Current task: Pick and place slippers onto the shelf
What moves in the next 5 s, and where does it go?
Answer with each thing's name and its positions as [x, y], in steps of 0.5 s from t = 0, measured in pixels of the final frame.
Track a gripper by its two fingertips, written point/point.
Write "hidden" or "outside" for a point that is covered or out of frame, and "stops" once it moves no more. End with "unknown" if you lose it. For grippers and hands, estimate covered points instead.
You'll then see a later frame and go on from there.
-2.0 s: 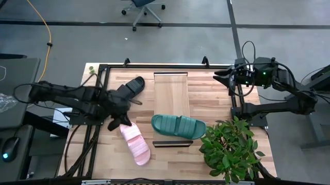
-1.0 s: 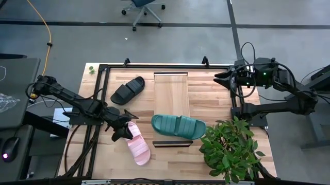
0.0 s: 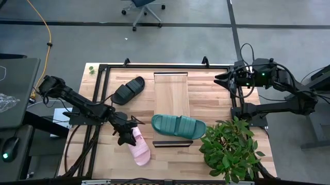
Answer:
pink slipper: [136, 143] [136, 143] [137, 142] [137, 142] [137, 142] [137, 142] [137, 142] [136, 141] [132, 131] [129, 120] [132, 107]
robot's left gripper: [136, 144]/[136, 146] [135, 146]/[134, 148] [135, 147]/[135, 148] [136, 147]/[136, 147] [136, 147]/[136, 147] [136, 147]/[136, 147] [137, 148]/[137, 148] [134, 145]/[134, 145] [129, 134]/[129, 134] [127, 124]/[127, 124] [129, 112]/[129, 112]

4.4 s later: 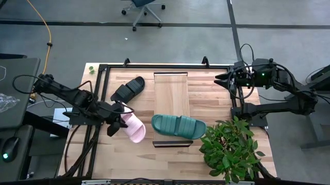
pink slipper: [129, 123] [132, 109] [134, 96] [143, 86] [153, 80] [162, 77] [167, 76] [169, 76] [172, 77] [172, 78] [174, 81]
robot's left gripper: [127, 126]/[127, 126] [128, 115]/[128, 115] [134, 99]/[134, 99] [146, 92]/[146, 92] [153, 82]/[153, 82] [165, 79]/[165, 79] [170, 77]/[170, 77] [173, 78]/[173, 78] [176, 78]/[176, 78] [176, 79]/[176, 79] [179, 82]/[179, 82]

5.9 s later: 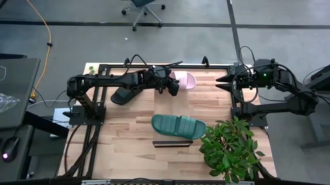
robot's left gripper: [178, 81]/[178, 81] [179, 82]/[179, 82] [178, 80]/[179, 81] [178, 77]/[179, 79] [178, 78]/[180, 79] [179, 79]/[179, 79] [176, 73]/[176, 73] [173, 76]/[173, 76] [172, 76]/[173, 76] stops

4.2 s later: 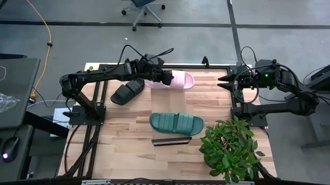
robot's left gripper: [172, 76]/[173, 76] [171, 75]/[173, 75] [172, 74]/[173, 75] [170, 73]/[170, 73] [147, 77]/[147, 77] [133, 82]/[133, 82] [119, 83]/[119, 83] [118, 90]/[118, 90] [122, 95]/[122, 95] [123, 99]/[123, 99] [121, 95]/[121, 95]

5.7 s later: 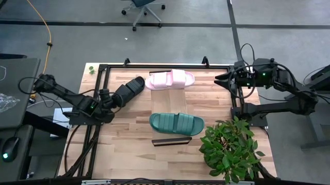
robot's left gripper: [125, 95]/[125, 95] [124, 90]/[124, 90] [127, 93]/[127, 93] [130, 94]/[130, 94] [129, 93]/[129, 93] [126, 94]/[126, 94] [122, 95]/[122, 95] [120, 92]/[120, 92] [114, 92]/[114, 92] stops
robot's right gripper: [214, 82]/[215, 78] [214, 86]/[214, 82] [215, 90]/[214, 86] [216, 93]/[215, 88] [216, 93]/[215, 89] [218, 93]/[217, 89] [218, 93]/[217, 89] [218, 92]/[217, 88] [216, 87]/[216, 84] [216, 85]/[217, 81] [216, 83]/[217, 80]

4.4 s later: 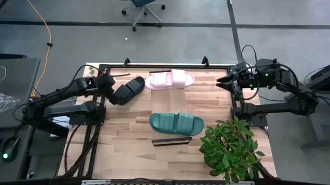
robot's left gripper: [113, 91]/[113, 91] [114, 89]/[114, 89] [116, 89]/[116, 89] [120, 91]/[120, 91] [123, 93]/[123, 93] [124, 93]/[124, 93] [122, 92]/[122, 92] [124, 97]/[124, 97] [127, 96]/[127, 96] [132, 98]/[132, 98] [132, 97]/[132, 97]
robot's right gripper: [216, 85]/[217, 81] [216, 83]/[217, 80] [215, 83]/[215, 80] [214, 84]/[215, 80] [214, 84]/[215, 80] [214, 84]/[215, 81] [214, 84]/[215, 81] [215, 87]/[215, 83] [215, 90]/[215, 86] [216, 93]/[215, 89] [216, 94]/[215, 89]

